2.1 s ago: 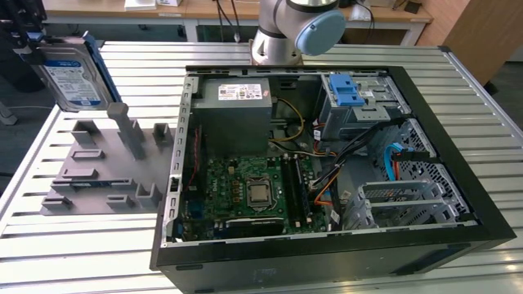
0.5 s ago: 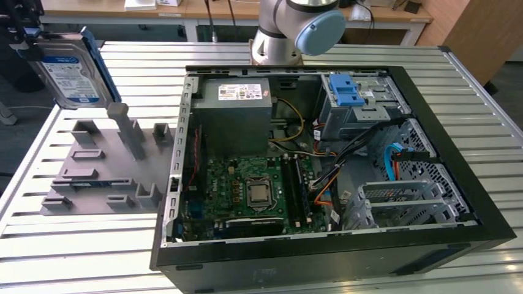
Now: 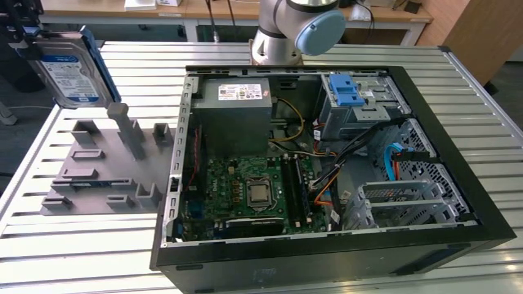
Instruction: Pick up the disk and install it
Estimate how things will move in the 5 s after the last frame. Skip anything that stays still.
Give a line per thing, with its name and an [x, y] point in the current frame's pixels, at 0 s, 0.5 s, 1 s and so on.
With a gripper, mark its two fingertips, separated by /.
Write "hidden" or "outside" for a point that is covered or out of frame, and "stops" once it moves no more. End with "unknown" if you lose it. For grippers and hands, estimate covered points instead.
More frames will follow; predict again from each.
hard disk in blue caddy: [70, 70] [70, 69] [69, 68] [68, 67] [68, 65] [67, 64] [67, 63] [66, 62] [65, 60] stops
gripper: [45, 51]/[38, 61] [45, 50]/[37, 59] [44, 48]/[36, 58] [43, 47]/[35, 57] [42, 45]/[34, 55] [41, 44]/[33, 54] [40, 42]/[32, 52] [39, 41]/[31, 50] [38, 39]/[30, 49] stops

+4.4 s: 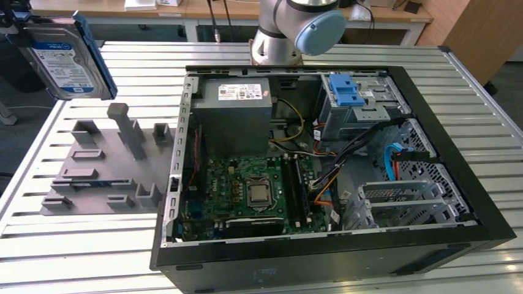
hard disk in blue caddy: [65, 60] [64, 58] [63, 56] [62, 55] [61, 53] [60, 51] [59, 50] [59, 48] [58, 47] stops
gripper: [38, 38]/[29, 48] [37, 36]/[28, 46] [36, 35]/[27, 44] [35, 33]/[26, 43] [34, 32]/[25, 41] [33, 30]/[24, 39] [32, 28]/[23, 38] [31, 27]/[22, 36] [30, 25]/[21, 34] stops

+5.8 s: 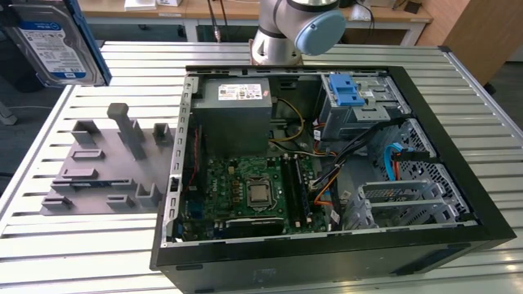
hard disk in blue caddy: [55, 41] [54, 39] [53, 38] [52, 36] [51, 34] [50, 33] [50, 30] [49, 28] [48, 26] stops
gripper: [26, 18]/[17, 28] [25, 16]/[15, 26] [23, 14]/[14, 24] [22, 12]/[12, 22] [21, 10]/[11, 20] [20, 8]/[10, 18] [18, 6]/[8, 15] [17, 3]/[7, 13] [15, 1]/[5, 10] outside/[3, 7] outside/[2, 5]

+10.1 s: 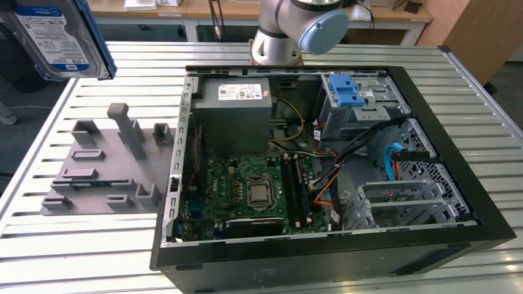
hard disk in blue caddy: [56, 29] [58, 29] [61, 30] [64, 30] [66, 30] [69, 31] [71, 31] [72, 31] [75, 31] [78, 31] [81, 32]
gripper: [24, 4]/[13, 13] [26, 4]/[16, 14] [29, 4]/[19, 14] [32, 4]/[22, 14] [34, 5]/[24, 14] [37, 5]/[27, 14] [39, 5]/[30, 14] [42, 5]/[32, 15] [45, 5]/[36, 15] [48, 5]/[38, 15] [50, 6]/[41, 15]

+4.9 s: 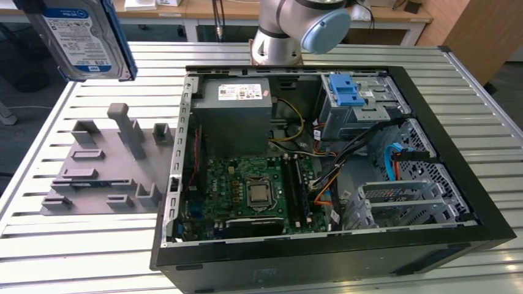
hard disk in blue caddy: [80, 32] [82, 32] [85, 32] [87, 32] [89, 32] [91, 33] [92, 34] [94, 36] [96, 38] [99, 39] [101, 40]
gripper: [50, 6]/[41, 15] [52, 6]/[43, 15] [55, 6]/[46, 16] [57, 6]/[48, 16] [59, 6]/[50, 16] [61, 7]/[52, 17] [63, 8]/[54, 18] [64, 10]/[56, 20] [66, 11]/[58, 22] [69, 13]/[61, 23] [72, 14]/[64, 24]

